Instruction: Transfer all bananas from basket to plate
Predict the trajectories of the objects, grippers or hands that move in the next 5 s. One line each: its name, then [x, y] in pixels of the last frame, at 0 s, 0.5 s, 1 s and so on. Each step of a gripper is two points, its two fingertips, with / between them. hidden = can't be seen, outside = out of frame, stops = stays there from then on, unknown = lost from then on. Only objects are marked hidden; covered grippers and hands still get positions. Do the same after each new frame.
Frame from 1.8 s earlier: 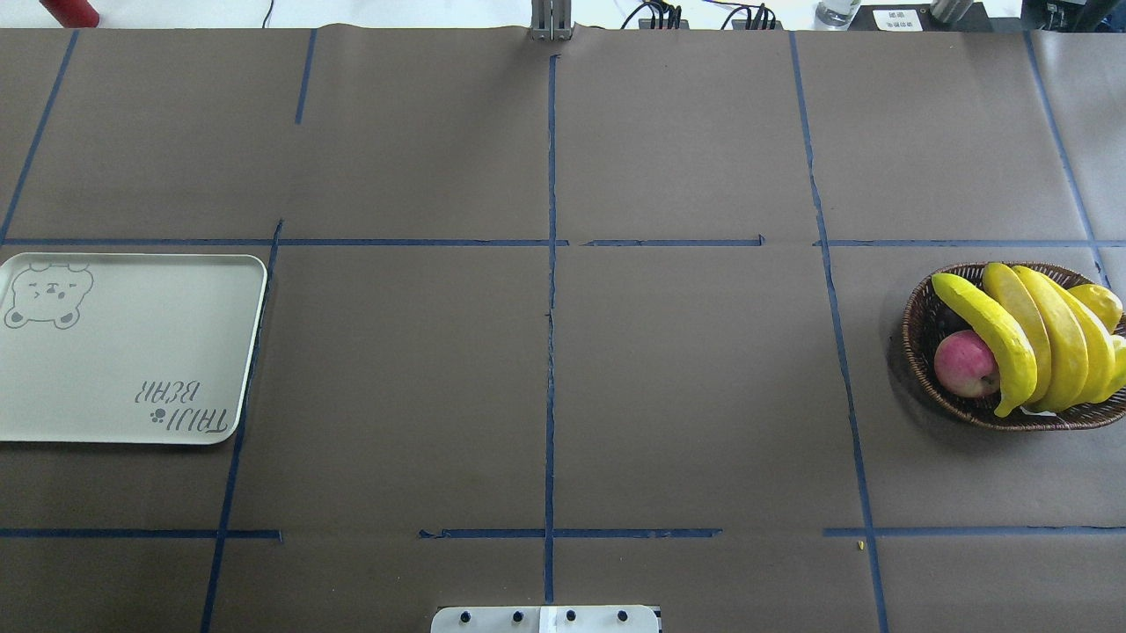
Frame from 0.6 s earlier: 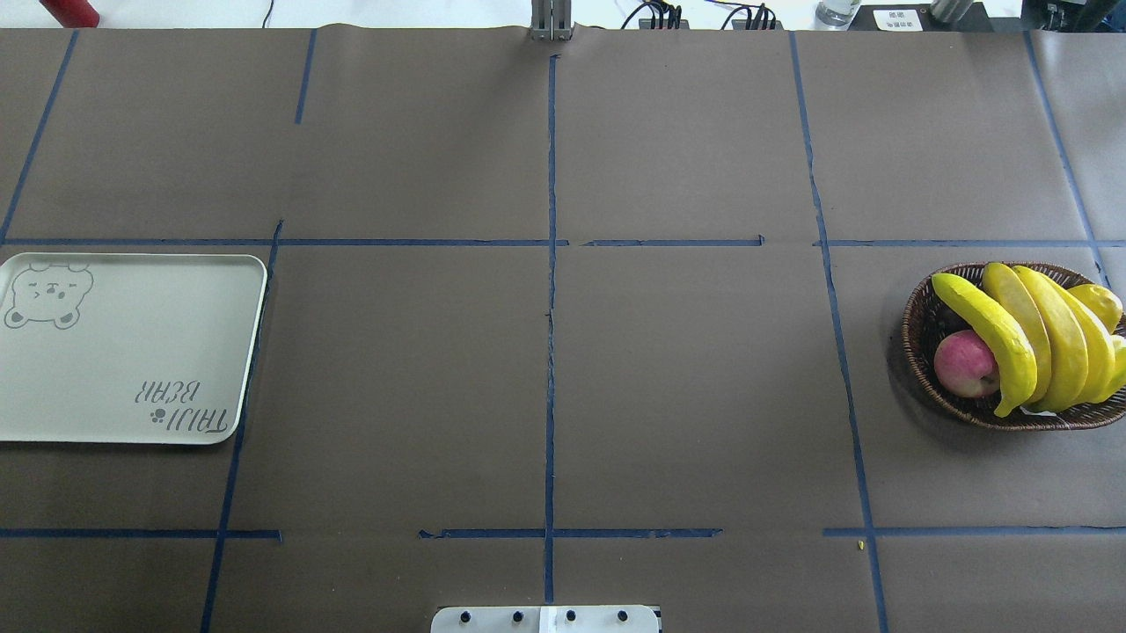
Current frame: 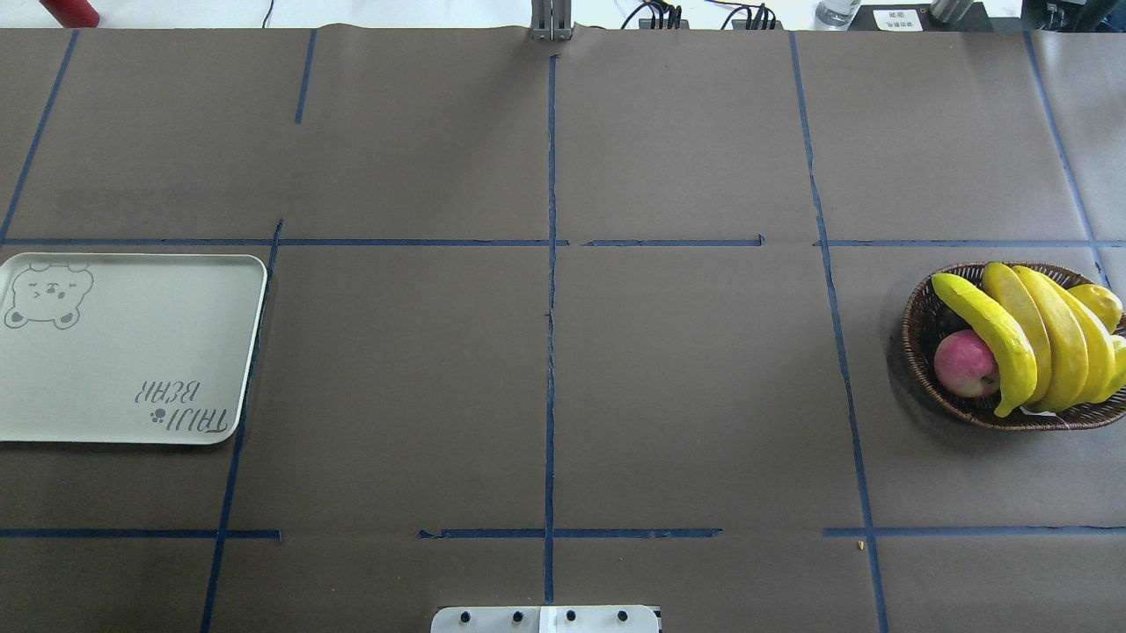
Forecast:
bright yellow banana: [998, 334] [998, 334] [998, 334] [998, 334] [998, 334] [998, 334] [998, 334] [996, 335] [998, 324] [1020, 278] [891, 259]
robot's right gripper: outside outside outside [1092, 266]/outside [1012, 309]/[1073, 302] [986, 339]/[1047, 331] [988, 356]/[1045, 347] [989, 361]/[1031, 354] [998, 350]/[1020, 346] [1022, 304]/[1042, 303] [858, 271]/[879, 273]

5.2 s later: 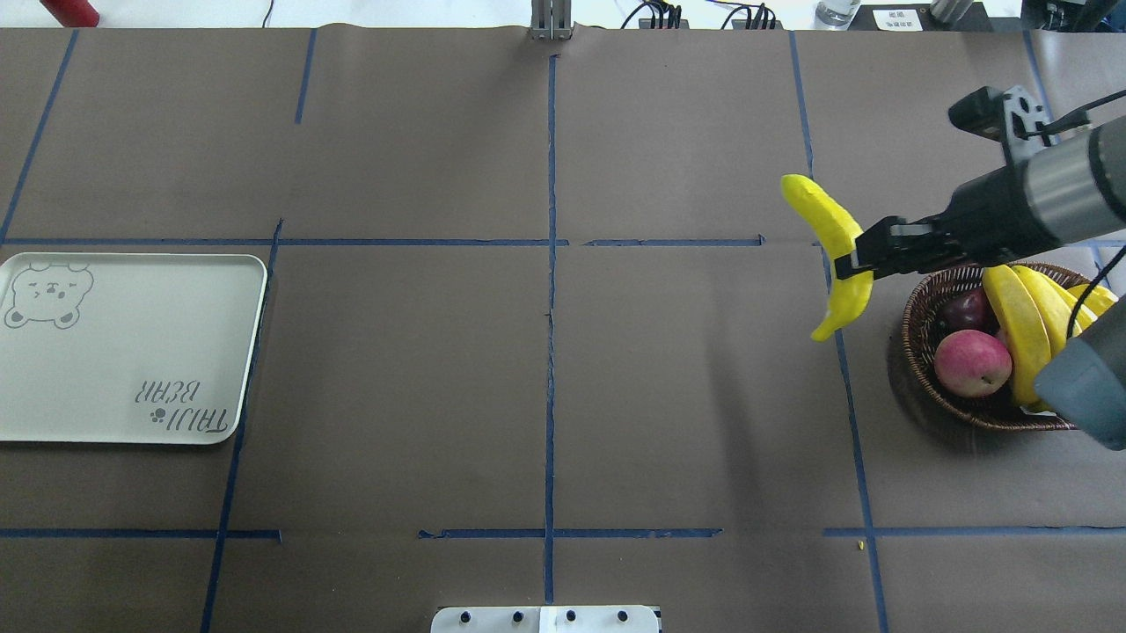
bright yellow banana: [839, 251] [676, 279] [555, 311] [524, 311] [517, 315] [515, 320] [506, 312] [443, 286] [233, 275] [76, 296] [32, 310]
robot's left gripper: outside/[7, 213] [197, 225]/[252, 210] [338, 215]/[394, 175] [426, 239]/[482, 185] [490, 294]/[547, 243] [518, 294]/[546, 270] [519, 288]/[540, 270] [464, 258]/[484, 243] [258, 245]/[281, 237] [67, 282]/[93, 279] [36, 305]/[63, 304]
robot's right gripper: [776, 278]/[798, 281] [646, 306]/[670, 311] [544, 340]/[571, 344] [509, 344]/[537, 347] [503, 344]/[531, 347] [503, 346]/[530, 349] [493, 348]/[552, 355] [501, 347]/[574, 356] [552, 355]/[622, 364] [587, 347]/[654, 357] [593, 345]/[660, 355]

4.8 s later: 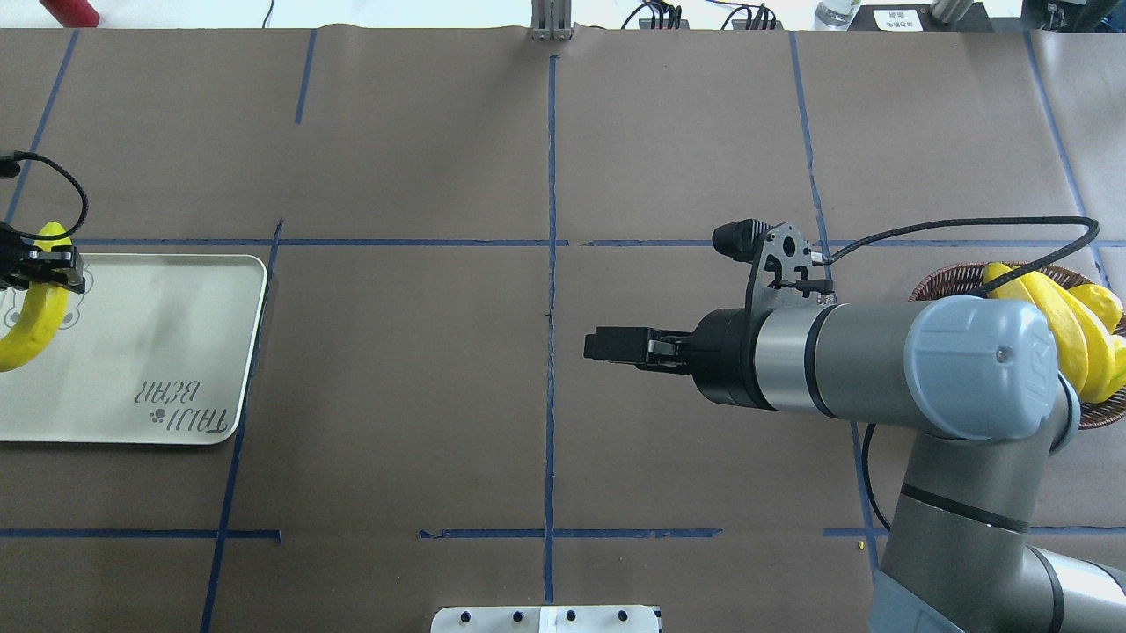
bright yellow banana: [35, 308] [29, 312] [25, 314] [36, 320] [49, 329] stops
robot's left gripper: [41, 301]/[68, 299] [35, 305]/[61, 303] [39, 301]/[65, 300] [36, 301]/[69, 299] [25, 283]/[97, 280] [81, 262]/[149, 247] [156, 259]/[220, 232] [199, 274]/[263, 244] stops
robot's right gripper: [591, 346]/[658, 356] [593, 345]/[660, 355] [595, 344]/[662, 354] [600, 343]/[667, 354] [658, 324]/[722, 337] [783, 300]/[847, 311] [911, 303]/[982, 301] [1033, 334]/[1105, 324] [1061, 357]/[1119, 346] [1064, 361]/[1117, 350] [1059, 358]/[1108, 348]

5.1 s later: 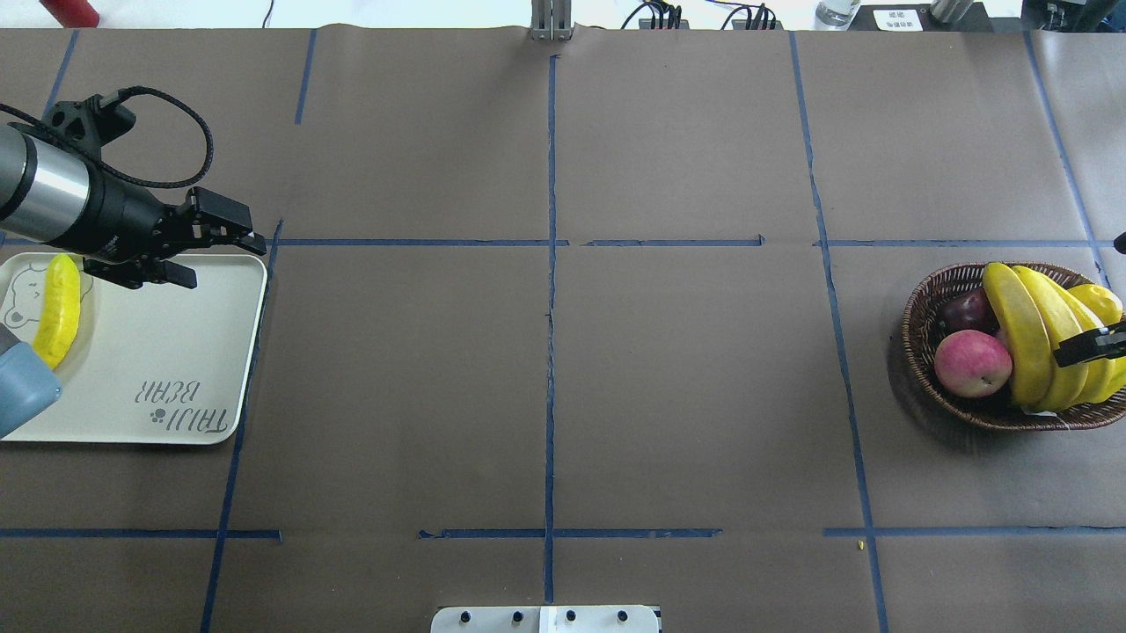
long yellow banana: [1061, 336] [1061, 336] [1061, 336] [1062, 335] [1065, 328] [1097, 269] [994, 229] [819, 206] [654, 271] [600, 299] [576, 319]
robot's left gripper: [199, 278]/[262, 248] [198, 279]/[262, 249] [197, 280]/[261, 250] [197, 279]/[260, 249] [196, 279]/[260, 249] [197, 279]/[260, 249] [237, 268]/[299, 239] [349, 256]/[409, 211] [440, 257]/[499, 206] [492, 259]/[554, 210] [532, 271]/[593, 226]
robot's right gripper: [1059, 358]/[1107, 348] [1057, 358]/[1105, 348] [1057, 359]/[1102, 350] [1063, 357]/[1087, 352] [1083, 339]/[1108, 334] outside [1002, 220]/[1022, 221] [769, 234]/[791, 240] [636, 302]/[659, 306] [594, 330]/[618, 332] [570, 349]/[594, 350]

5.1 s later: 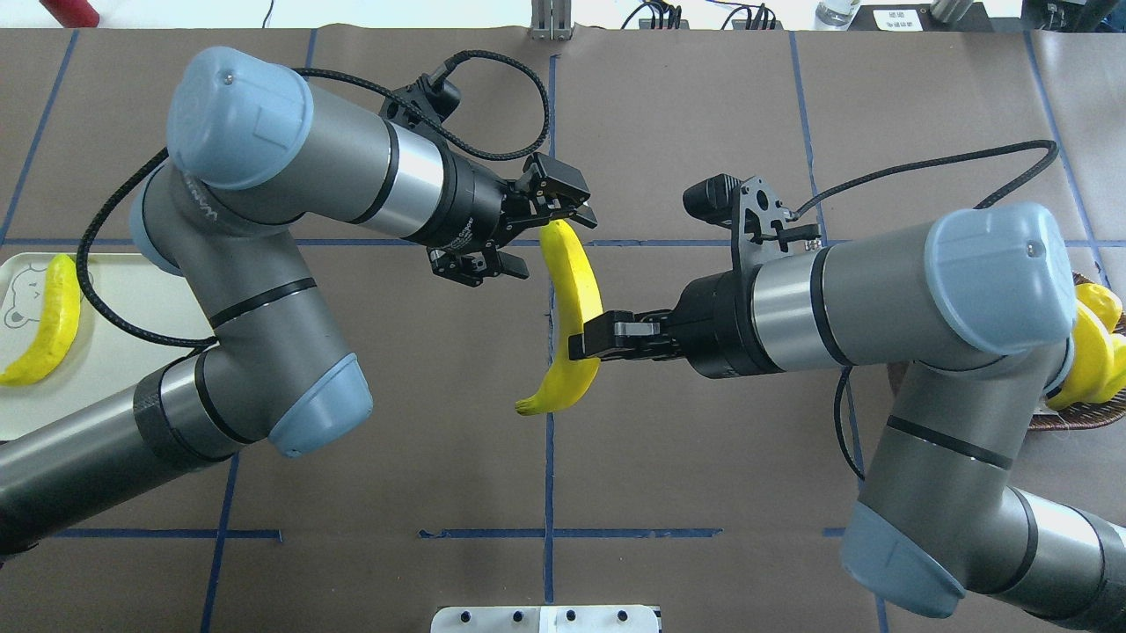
long yellow banana: [574, 322] [568, 331] [566, 329] [492, 295] [377, 264] [230, 276] [100, 326] [88, 331] [107, 329] stops
robot's left gripper: [536, 275]/[597, 230] [557, 294]/[606, 261] [571, 283]/[593, 269] [537, 256]/[558, 241] [383, 231]/[403, 219] [175, 261]/[198, 255] [91, 308]/[115, 304] [94, 311]/[118, 307] [107, 297]/[137, 293] [61, 264]/[133, 258] [102, 242]/[176, 228]
robot's right gripper: [569, 350]/[594, 351] [566, 352]/[591, 353] [562, 353]/[596, 355] [554, 352]/[624, 354] [577, 345]/[646, 349] [620, 329]/[685, 337] [636, 327]/[701, 335] [642, 323]/[706, 332] [649, 319]/[713, 328] [707, 284]/[773, 298] [874, 308]/[942, 303]

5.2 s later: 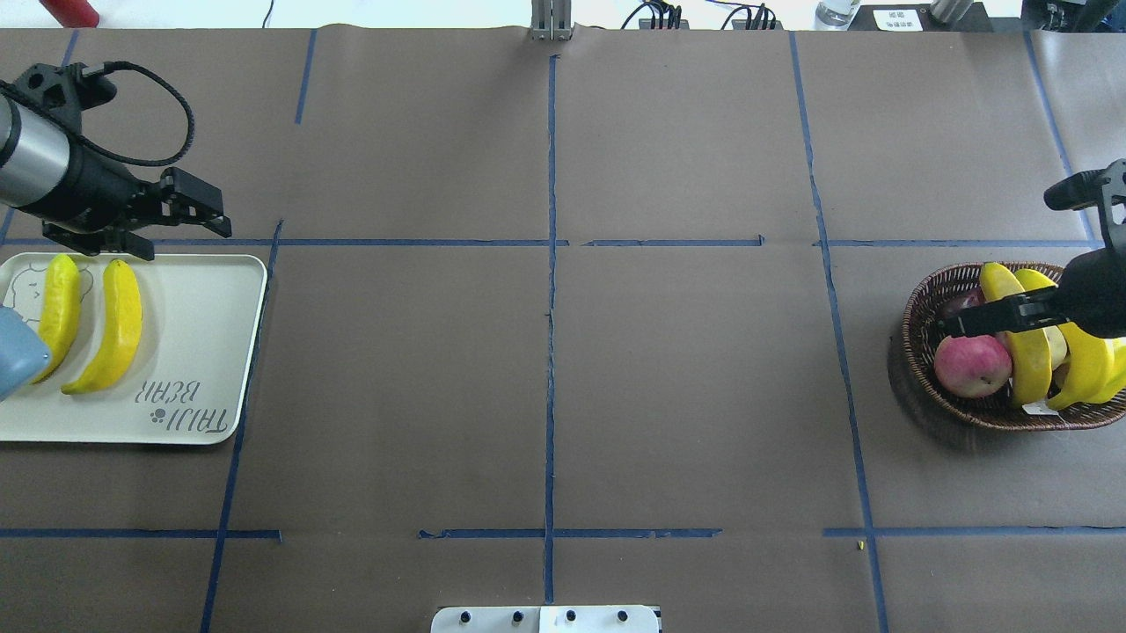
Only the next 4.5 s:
dull yellow banana: [1024, 331] [1024, 331] [1024, 331] [1024, 331] [1027, 331] [1032, 331] [1033, 319] [957, 267] [748, 269] [624, 333]
robot's left gripper: [147, 249]/[219, 229] [213, 267]/[283, 243] [220, 268]/[290, 244] [220, 269]/[290, 245] [220, 269]/[290, 245] [218, 269]/[289, 245] [218, 269]/[288, 245] [226, 267]/[295, 243] [293, 264]/[360, 234] [378, 252]/[438, 208]
robot's right gripper: [942, 325]/[1011, 313] [1008, 344]/[1079, 327] [1027, 348]/[1099, 329] [1011, 356]/[1081, 336] [1013, 360]/[1068, 343] [1022, 356]/[1052, 347] [1036, 337]/[1066, 329] [946, 289]/[973, 284] [731, 275]/[758, 280] [601, 360]/[627, 364]

